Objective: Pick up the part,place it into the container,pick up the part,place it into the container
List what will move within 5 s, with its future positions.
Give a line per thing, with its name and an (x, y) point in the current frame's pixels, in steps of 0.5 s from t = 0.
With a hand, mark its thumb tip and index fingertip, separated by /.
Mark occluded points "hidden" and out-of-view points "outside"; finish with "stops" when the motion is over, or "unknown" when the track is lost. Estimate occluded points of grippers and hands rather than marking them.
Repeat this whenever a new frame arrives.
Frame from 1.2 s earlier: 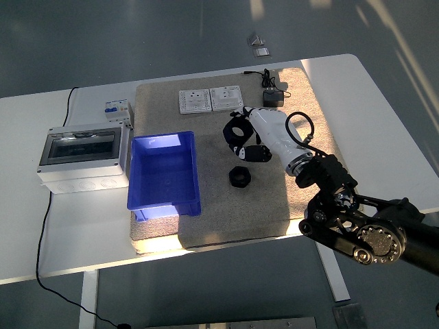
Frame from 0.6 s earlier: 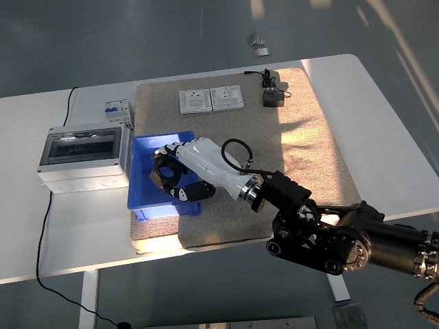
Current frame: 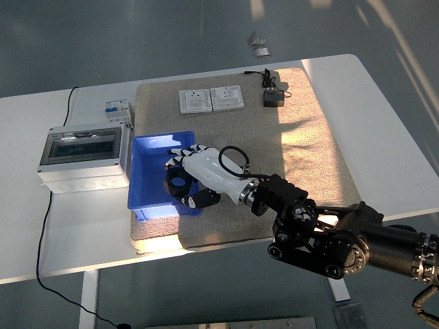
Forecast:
black hex nut: hidden hidden hidden (239, 177) (239, 177) (225, 166) (176, 171) (180, 174) (187, 171) stops
white five-fingered robot hand: (177, 197)/(166, 167) (181, 195)/(168, 161) (202, 188)/(192, 150) (229, 185)/(226, 154) (235, 190)/(233, 164) (223, 180)/(217, 155) (177, 189)/(165, 159) (180, 190)/(168, 162) (187, 188)/(169, 158) (252, 147)/(251, 116) (314, 128)/(318, 110)

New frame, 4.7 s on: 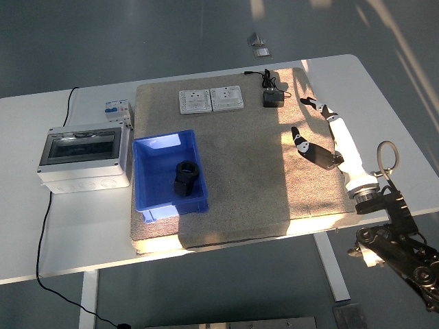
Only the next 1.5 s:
white five-fingered robot hand: (294, 127)/(300, 100) (327, 128)/(329, 117) (336, 126)/(337, 119) (340, 124)/(342, 118)

